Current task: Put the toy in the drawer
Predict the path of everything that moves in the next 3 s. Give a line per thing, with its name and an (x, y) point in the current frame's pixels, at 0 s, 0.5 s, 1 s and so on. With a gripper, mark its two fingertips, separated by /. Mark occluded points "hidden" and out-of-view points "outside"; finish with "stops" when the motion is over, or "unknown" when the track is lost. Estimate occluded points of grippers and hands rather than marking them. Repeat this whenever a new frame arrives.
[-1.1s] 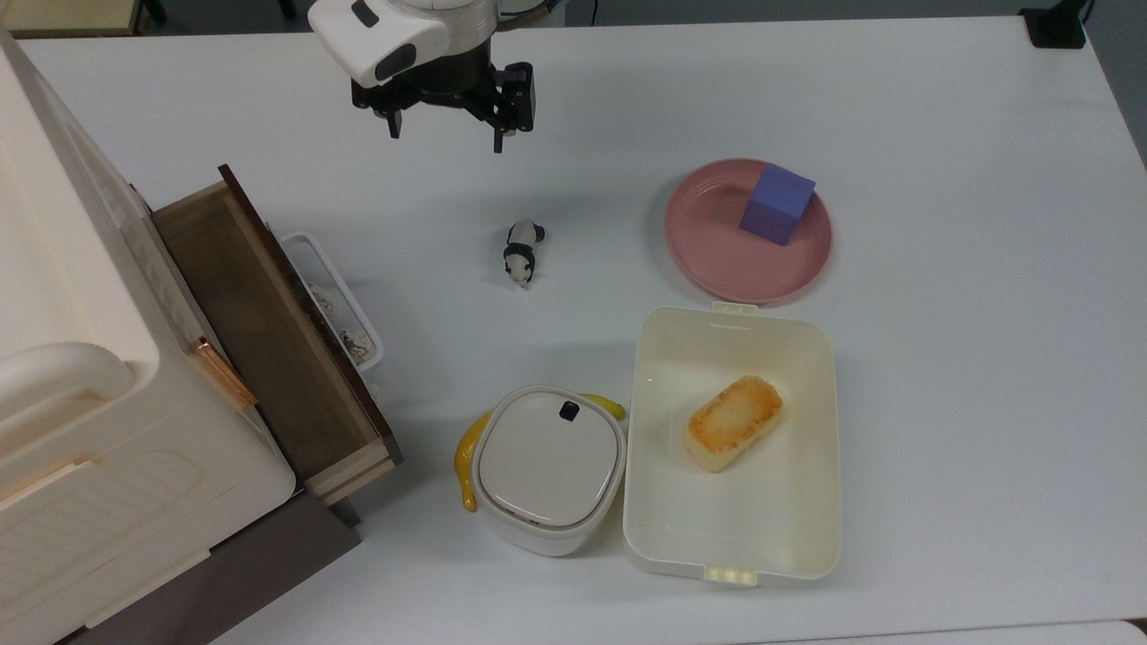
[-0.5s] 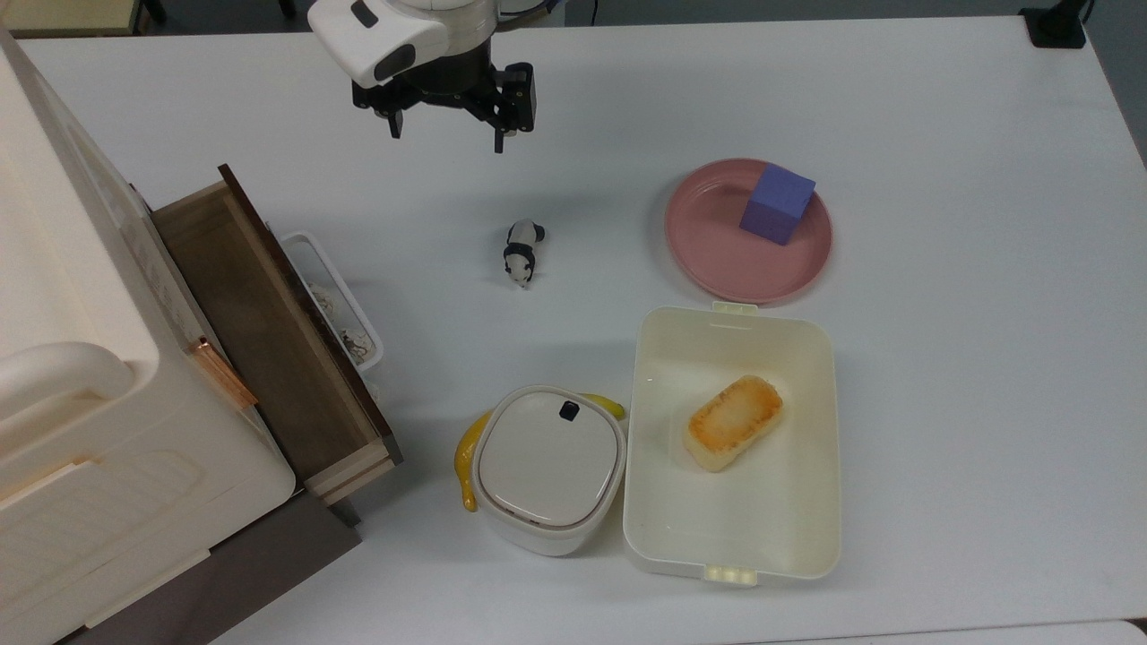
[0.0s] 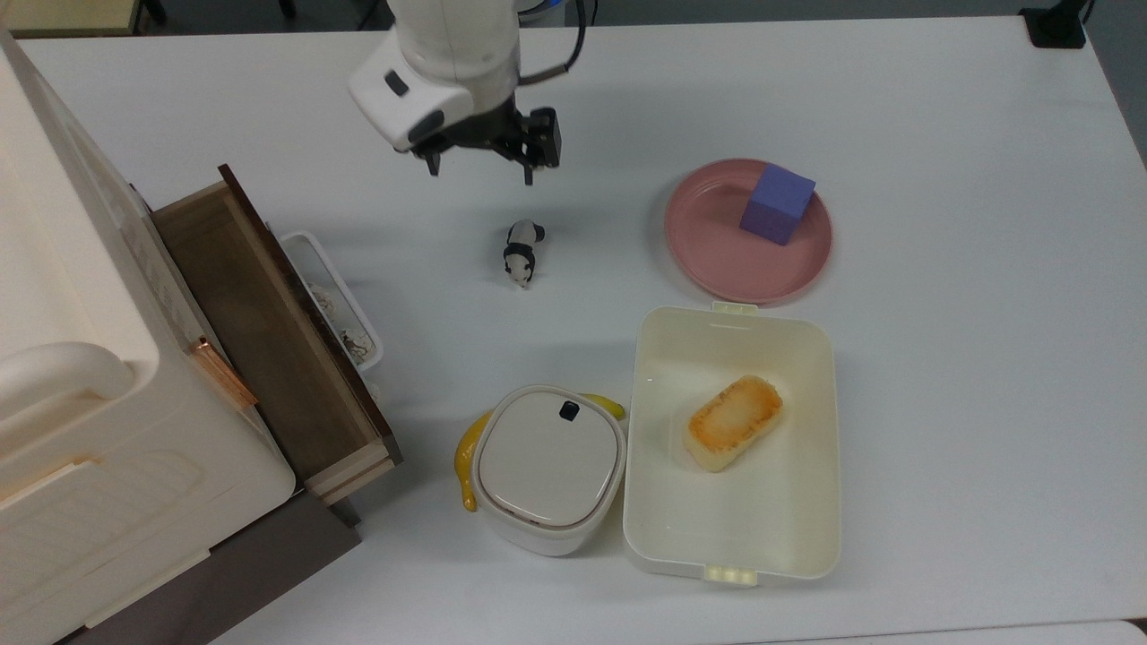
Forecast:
black and white panda toy: (523, 253) (523, 253) (527, 254) (507, 248) (364, 215) (229, 262) (250, 375)
gripper: (440, 172)/(526, 178) (486, 236)/(563, 238) (504, 255)/(553, 255) (509, 252)/(543, 251) (331, 228)/(374, 225) (204, 278)/(251, 279) (193, 285)/(302, 289)

